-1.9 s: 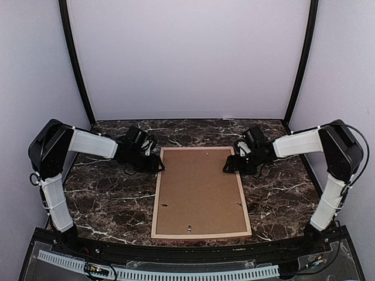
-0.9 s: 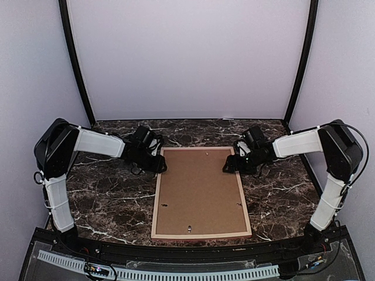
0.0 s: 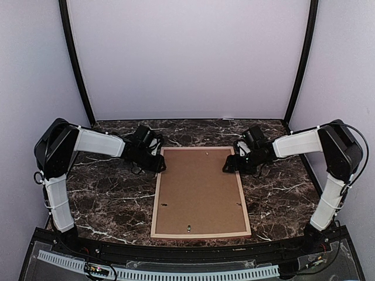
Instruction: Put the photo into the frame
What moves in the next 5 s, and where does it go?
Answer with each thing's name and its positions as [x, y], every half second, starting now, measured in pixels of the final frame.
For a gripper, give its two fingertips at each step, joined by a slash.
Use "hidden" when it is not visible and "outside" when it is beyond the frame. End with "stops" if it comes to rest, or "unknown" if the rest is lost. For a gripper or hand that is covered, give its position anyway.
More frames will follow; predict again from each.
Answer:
robot's left gripper: [158, 167]/[165, 169] [154, 168]/[168, 170] [154, 173]/[164, 174] [157, 175]/[164, 175] stops
robot's right gripper: [223, 170]/[238, 172] [223, 170]/[238, 172] [225, 170]/[240, 171] [226, 167]/[241, 167] [227, 166]/[237, 166] [230, 165]/[236, 165] [231, 164]/[236, 165] [229, 163]/[235, 163] [231, 163]/[235, 163] [231, 163]/[236, 163] [228, 162]/[238, 162]

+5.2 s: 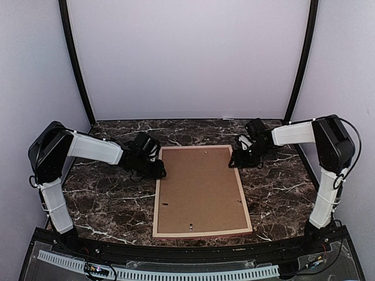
robot's left gripper: [157, 175]/[166, 175] [156, 174]/[169, 174] [147, 179]/[165, 179] [151, 194]/[170, 198] [150, 194]/[169, 199] [151, 192]/[171, 197] [153, 195]/[171, 201] [155, 198]/[167, 203] [156, 201]/[164, 203] [156, 201]/[166, 204] [150, 197]/[165, 201]
robot's right gripper: [229, 166]/[241, 166] [231, 175]/[240, 175] [235, 174]/[239, 174] [236, 170]/[239, 171] stops

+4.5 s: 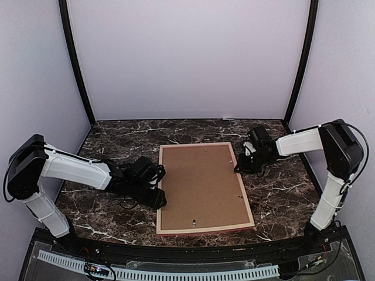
wooden picture frame with brown backing: [201, 190] [202, 190] [202, 190] [203, 190] [203, 190] [203, 190] [203, 189] [201, 187] [197, 185] [191, 190] [187, 193]
robot's left gripper: [156, 201]/[166, 204] [150, 197]/[165, 201] [155, 186]/[166, 187] [159, 185]/[167, 186] [160, 184]/[166, 185] [160, 184]/[166, 184] [160, 184]/[166, 184] [156, 184]/[168, 185] [150, 164]/[168, 167] [143, 149]/[158, 152] [142, 148]/[156, 154]
robot's right gripper: [236, 170]/[239, 171] [236, 170]/[239, 171] [237, 172]/[243, 173] [236, 177]/[247, 179] [240, 194]/[252, 195] [241, 198]/[250, 198] [238, 193]/[248, 193] [239, 184]/[242, 184] [236, 180]/[238, 180] [226, 178]/[229, 177] [222, 178]/[228, 175]

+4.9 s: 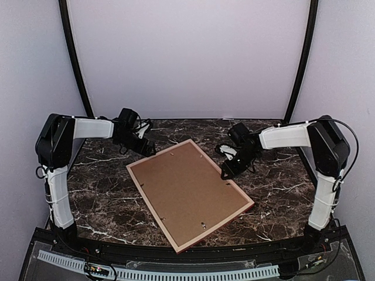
wooden picture frame with brown backing: [187, 193] [187, 193] [187, 193] [186, 192] [185, 188] [186, 190] [190, 192] [194, 195] [197, 198] stops
robot's left gripper: [141, 148]/[156, 154] [146, 152]/[157, 157] [150, 154]/[156, 156] [147, 157]/[152, 158] [139, 160]/[144, 159] [138, 170]/[145, 168] [132, 180]/[148, 178] [132, 171]/[150, 171] [134, 172]/[153, 173] [135, 180]/[153, 182] [135, 181]/[153, 183]
robot's right gripper: [222, 178]/[228, 175] [223, 179]/[232, 176] [231, 181]/[242, 179] [238, 173]/[252, 173] [242, 184]/[257, 186] [238, 192]/[250, 195] [244, 183]/[248, 184] [246, 177]/[250, 177] stops

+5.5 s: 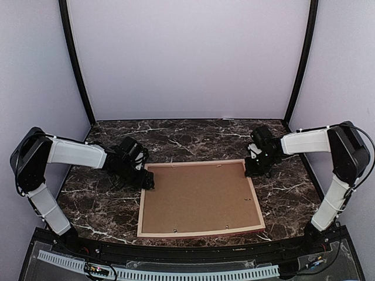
robot's left gripper: [136, 182]/[153, 186] [135, 184]/[153, 189] [135, 184]/[154, 189] [135, 185]/[152, 190] [137, 188]/[148, 191] [139, 190]/[148, 192] [139, 190]/[150, 192] [137, 187]/[149, 188] [136, 190]/[147, 192] [139, 189]/[146, 190] [138, 186]/[149, 187]

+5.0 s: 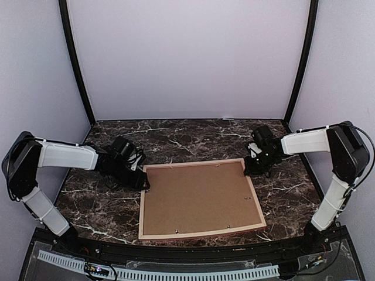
robot's left gripper: [138, 185]/[149, 187] [138, 188]/[150, 191] [140, 187]/[149, 190] [140, 188]/[148, 190] [139, 188]/[149, 190] [139, 192]/[148, 194] [141, 193]/[146, 193] [142, 186]/[147, 187] [144, 183]/[150, 184] stops
robot's right gripper: [245, 174]/[248, 174] [245, 174]/[248, 174] [244, 172]/[246, 172] [244, 173]/[246, 173] [244, 173]/[246, 173] [244, 173]/[246, 173] [243, 173]/[246, 173] [242, 170]/[248, 171] [244, 179]/[256, 179] [244, 188]/[256, 188] [244, 191]/[256, 191]

